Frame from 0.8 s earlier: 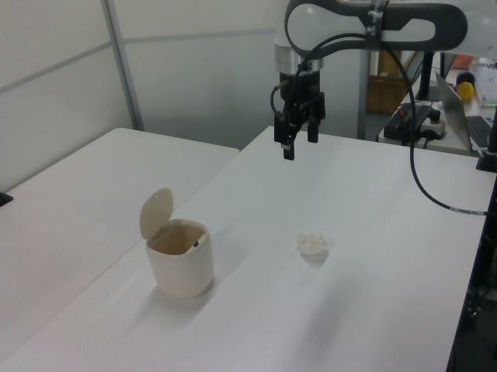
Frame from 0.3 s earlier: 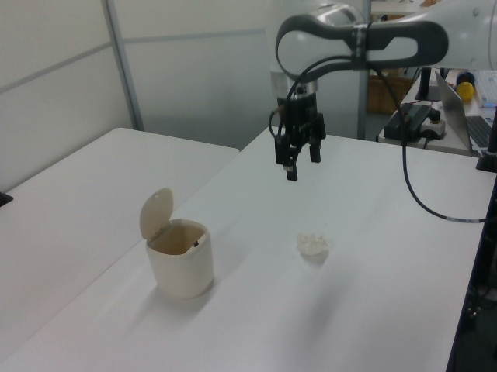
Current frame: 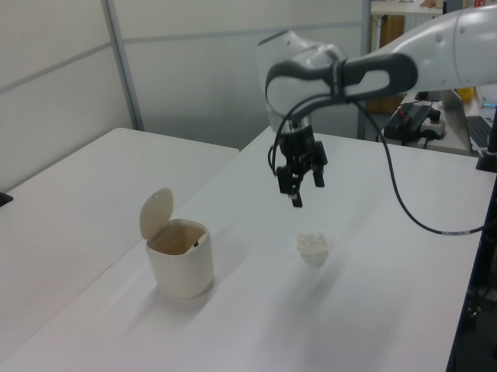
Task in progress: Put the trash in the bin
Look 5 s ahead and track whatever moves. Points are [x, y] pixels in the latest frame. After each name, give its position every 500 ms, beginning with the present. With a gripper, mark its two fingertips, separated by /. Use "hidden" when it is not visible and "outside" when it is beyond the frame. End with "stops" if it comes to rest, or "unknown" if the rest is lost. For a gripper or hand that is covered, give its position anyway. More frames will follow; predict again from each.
crumpled white paper: [313, 244] [313, 244] [313, 244] [301, 230] [257, 202] [203, 206] hidden hidden hidden hidden hidden
gripper: [320, 187]/[299, 205] [320, 222]/[307, 238] [315, 236]/[310, 243] [305, 231]/[305, 231] [265, 185]/[265, 185] [199, 188]/[198, 188] [193, 213]/[185, 220] [258, 180]/[240, 197] [310, 138]/[291, 158] [313, 129]/[294, 149] [311, 131]/[291, 150]

